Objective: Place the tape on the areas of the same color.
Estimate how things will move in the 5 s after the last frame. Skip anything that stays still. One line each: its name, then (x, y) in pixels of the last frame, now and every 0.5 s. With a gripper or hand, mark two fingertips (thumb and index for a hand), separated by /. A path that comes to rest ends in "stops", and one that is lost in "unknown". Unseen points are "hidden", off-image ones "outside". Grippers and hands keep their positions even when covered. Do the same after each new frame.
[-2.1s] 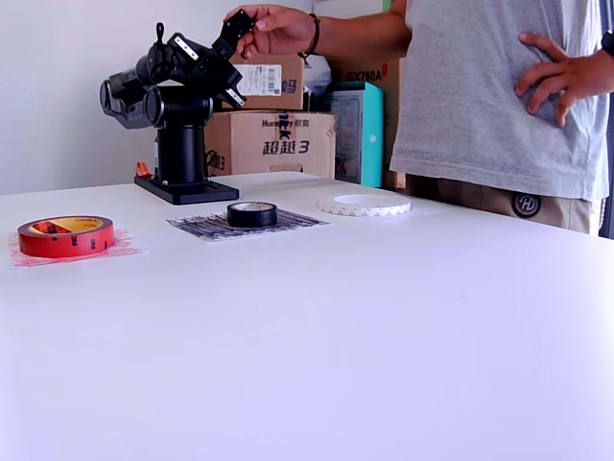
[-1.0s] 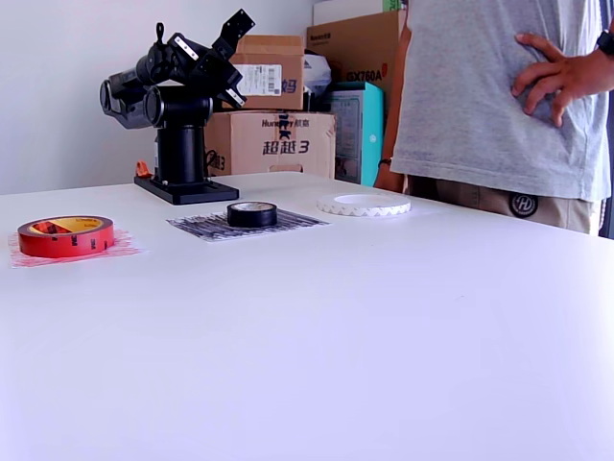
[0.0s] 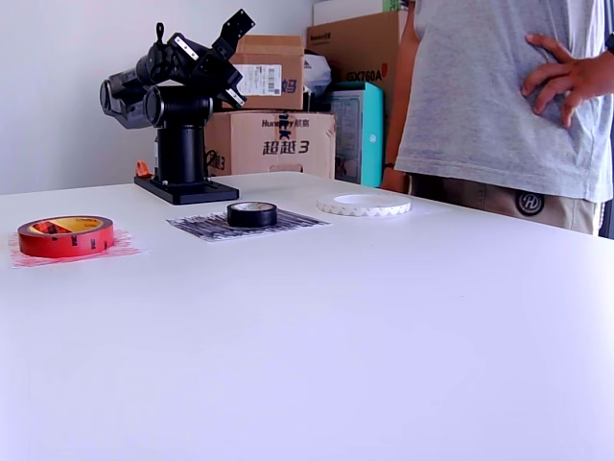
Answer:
red tape roll: (66, 237) (66, 237) (66, 237) (66, 237) (66, 237) (66, 237) (66, 237) (67, 237) (132, 216) (230, 192) (237, 210)
black tape roll: (252, 214) (252, 214) (252, 214) (252, 214) (252, 214) (308, 208) (378, 200) (392, 199) stops
white tape roll: (364, 205) (364, 205) (364, 205) (443, 257) (523, 308) (539, 319) stops
black robot gripper: (234, 77)/(238, 81) (234, 77)/(238, 81) (237, 39)/(241, 43) outside outside outside outside outside outside outside outside
hand (with bracelet) on the left: (398, 200)/(382, 207) (397, 197)/(378, 205) (402, 196)/(385, 203) (411, 192)/(395, 199) (420, 188)/(406, 196) (429, 188)/(415, 195) (438, 188)/(425, 194) (447, 188)/(437, 191) (453, 186)/(447, 192) (443, 190)/(434, 196) (426, 196)/(409, 202)
hand (with watch) on the right: (528, 37)/(524, 94) (533, 83)/(553, 123) (418, 190)/(386, 201) (387, 202)/(358, 217) (355, 214)/(331, 233) (364, 211)/(343, 224) (382, 204)/(365, 208) (230, 203)/(212, 202) (170, 209)/(155, 207) (319, 170)/(309, 172) (454, 150)/(456, 164)

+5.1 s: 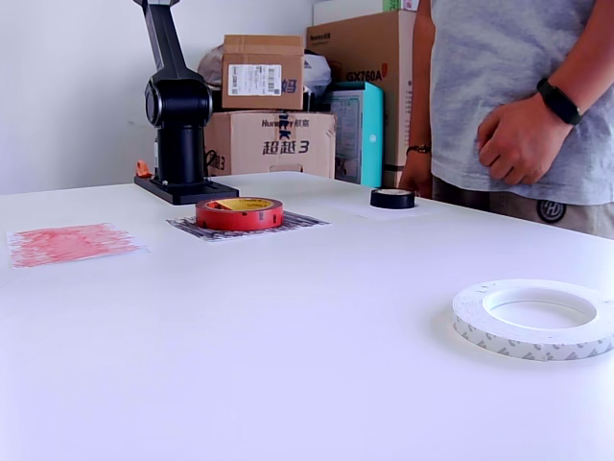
black robot gripper: outside outside (349, 25)/(354, 24) (356, 39)/(360, 37) (364, 45)/(369, 44) (372, 41)/(376, 40) (385, 37)/(390, 36) (332, 96)/(338, 95) (260, 162)/(265, 161) (228, 190)/(233, 189) (238, 192)/(243, 191)
hand (with bracelet) on the left: (423, 197)/(404, 203) (432, 201)/(414, 208) (449, 200)/(435, 207) (466, 203)/(454, 210) (478, 205)/(466, 211) (486, 205)/(476, 211) (486, 204)/(478, 211) (484, 204)/(475, 211) stops
hand (with watch) on the right: (481, 146)/(485, 162) (518, 162)/(527, 174) (573, 203)/(583, 210) outside outside outside outside outside outside outside outside

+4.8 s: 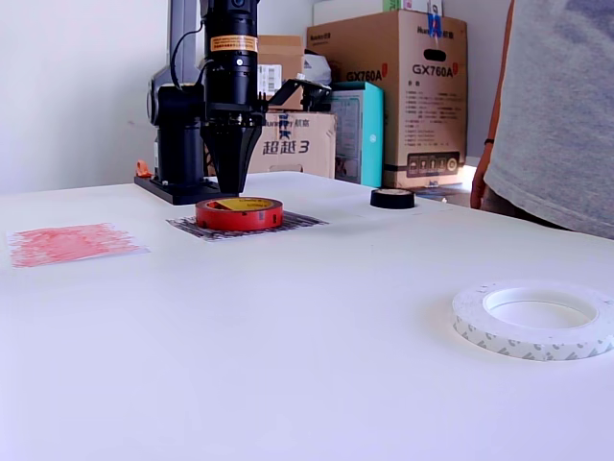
red tape roll: (239, 214) (239, 214) (239, 214) (239, 214) (239, 214) (239, 214) (239, 214) (239, 214) (240, 214) (246, 213) (238, 190)
black robot gripper: (229, 193)/(234, 192) (251, 191)/(255, 190) (247, 198)/(252, 196) (240, 199)/(252, 194) (224, 200)/(241, 195) (226, 197)/(244, 192) (225, 205)/(243, 199) (222, 218)/(240, 211) (223, 224)/(241, 216) (227, 223)/(240, 216) (211, 196)/(225, 191)

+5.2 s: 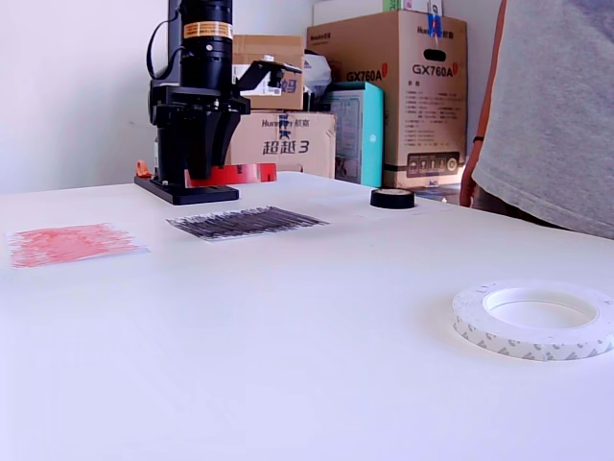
red tape roll: (231, 175) (120, 151) (79, 205) (64, 229) (66, 234) stops
black robot gripper: (200, 179)/(216, 174) (71, 151)/(90, 148) (28, 206)/(46, 203) (13, 232)/(30, 229) (16, 237)/(33, 233) (10, 228)/(39, 226) (4, 135)/(33, 140) (85, 86)/(110, 92) (227, 96)/(250, 101) (368, 107)/(391, 109) (369, 134)/(381, 134)
hand (with bracelet) on the left: (470, 202)/(462, 209) (471, 202)/(463, 209) (470, 202)/(463, 209) (470, 202)/(462, 209) (470, 202)/(462, 209) (471, 202)/(463, 209) (471, 202)/(463, 209) (471, 202)/(463, 209) (470, 202)/(463, 209) (470, 202)/(462, 209) (457, 193)/(435, 196)

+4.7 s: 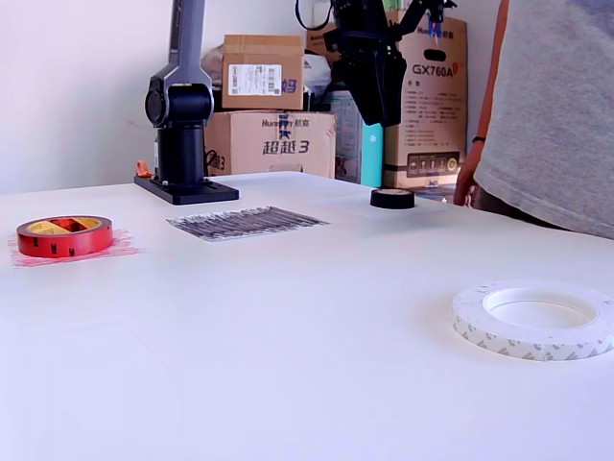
black tape roll: (392, 199) (392, 199) (406, 204) (438, 218) (471, 231) (471, 231) (471, 231) (477, 221) (483, 211) (390, 199) (388, 200)
black robot gripper: (374, 124)/(391, 126) (366, 141)/(374, 140) (361, 154)/(364, 152) (360, 163)/(366, 161) (360, 172)/(368, 169) (359, 156)/(373, 155) (400, 149)/(422, 148) (415, 175)/(441, 171) (430, 202)/(460, 195) (427, 213)/(458, 206) (370, 215)/(405, 210)
hand (with bracelet) on the left: (470, 202)/(458, 206) (448, 187)/(419, 190) (444, 182)/(409, 184) (468, 190)/(443, 191) (492, 199)/(476, 199) (479, 206)/(469, 212) (473, 205)/(463, 211) (480, 204)/(468, 208) (486, 204)/(473, 206) (421, 194)/(400, 193) (457, 200)/(436, 195)

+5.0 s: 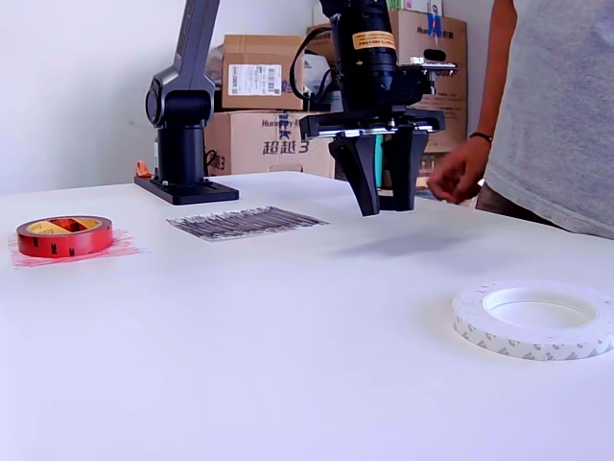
black tape roll: (388, 200) (388, 200) (388, 200) (388, 200) (388, 200) (388, 200) (388, 200) (387, 200) (381, 196) (361, 179) (319, 162)
black robot gripper: (370, 215)/(405, 210) (371, 159)/(392, 158) (364, 144)/(374, 142) (374, 161)/(387, 158) (374, 176)/(389, 173) (373, 187)/(388, 183) (372, 198)/(387, 193) (371, 207)/(385, 201) (367, 204)/(377, 200) (347, 187)/(357, 183) (303, 170)/(313, 167)
hand (with bracelet) on the left: (457, 200)/(436, 195) (467, 204)/(460, 210) stops

